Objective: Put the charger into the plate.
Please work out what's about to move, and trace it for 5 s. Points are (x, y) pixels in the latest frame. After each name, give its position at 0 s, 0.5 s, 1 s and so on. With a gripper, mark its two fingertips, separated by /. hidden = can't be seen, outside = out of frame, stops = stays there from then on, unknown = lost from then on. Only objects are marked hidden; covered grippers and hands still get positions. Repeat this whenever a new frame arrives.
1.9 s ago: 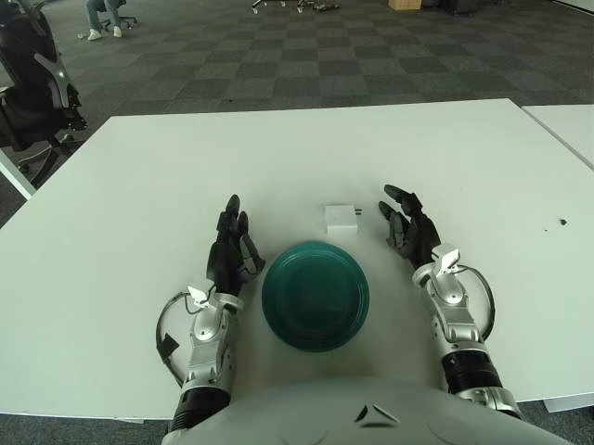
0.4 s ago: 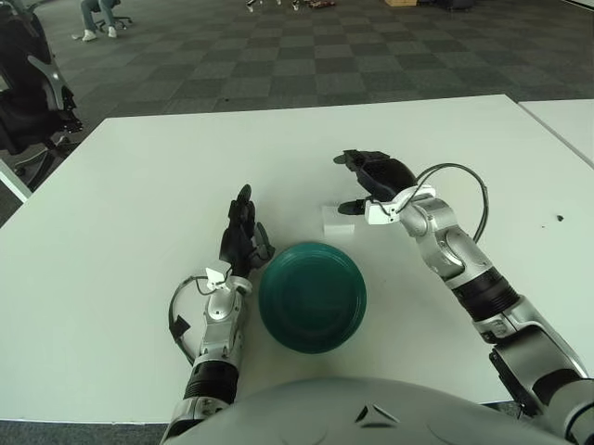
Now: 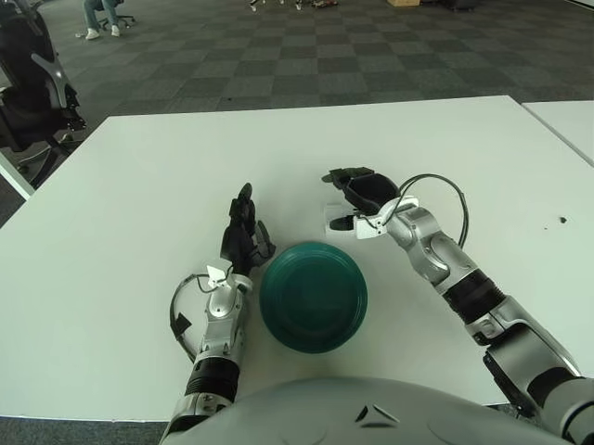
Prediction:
white charger: (340, 220) (340, 220) (335, 212) (336, 207) (339, 203) (348, 201) (350, 200) (324, 204) (316, 240) (306, 295) (308, 309)
right gripper: (329, 224)/(322, 179) (331, 237)/(323, 193) (327, 230)/(324, 190) (328, 225)/(328, 189) (334, 221)/(332, 188) (347, 220)/(338, 186) (352, 220)/(336, 185) (329, 228)/(308, 185) (331, 261)/(293, 222) (326, 317)/(279, 277) (329, 330)/(282, 290)

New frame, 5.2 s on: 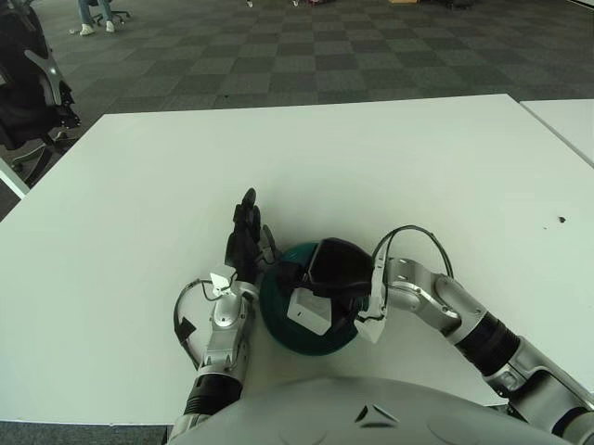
white charger: (310, 311) (308, 312) (304, 305) stops
left gripper: (265, 225)/(252, 189) (264, 210)/(254, 177) (254, 205)/(249, 173) (247, 203)/(243, 172) (237, 201)/(235, 171) (256, 208)/(247, 176) (262, 218)/(254, 182) (253, 234)/(249, 195) (236, 268)/(234, 223) (231, 276)/(228, 230) (229, 277)/(227, 231)
right gripper: (331, 330)/(285, 290) (329, 333)/(285, 292) (328, 324)/(284, 279) (327, 316)/(279, 265) (328, 311)/(270, 254) (334, 263)/(299, 197) (355, 223)/(338, 174) (376, 219)/(365, 188) (394, 225)/(385, 196) (396, 229)/(388, 198) (396, 231)/(388, 198)

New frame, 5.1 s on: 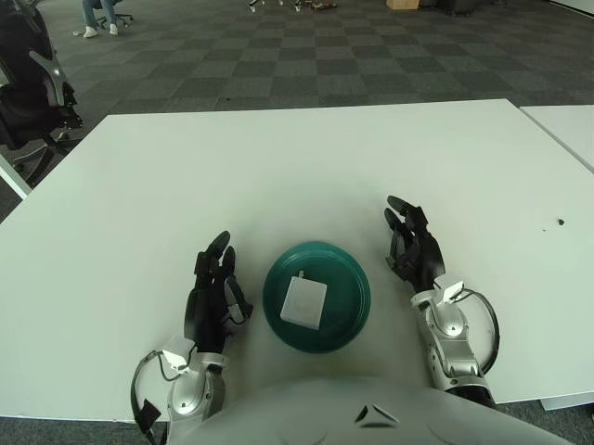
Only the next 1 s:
left gripper: (229, 277)/(227, 232) (237, 273)/(233, 228) (240, 269)/(234, 223)

